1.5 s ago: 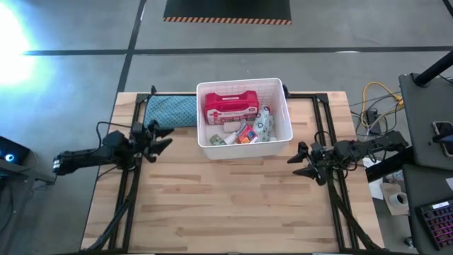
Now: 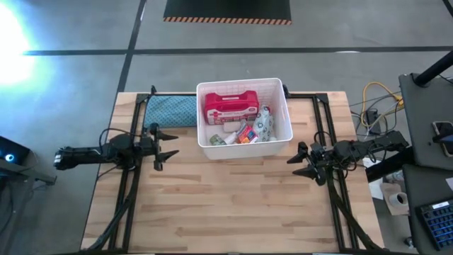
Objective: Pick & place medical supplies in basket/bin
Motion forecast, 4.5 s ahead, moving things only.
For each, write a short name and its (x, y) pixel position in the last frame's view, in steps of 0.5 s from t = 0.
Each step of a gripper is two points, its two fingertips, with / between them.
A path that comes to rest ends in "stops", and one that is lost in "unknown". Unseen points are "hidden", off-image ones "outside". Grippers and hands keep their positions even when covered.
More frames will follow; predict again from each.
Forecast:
robot's left gripper: (178, 139)/(179, 150) (179, 139)/(180, 151) (181, 142)/(182, 153) (183, 144)/(184, 155) stops
robot's right gripper: (292, 172)/(287, 163) (292, 172)/(287, 163) (291, 168)/(287, 160) (288, 160)/(286, 149) stops

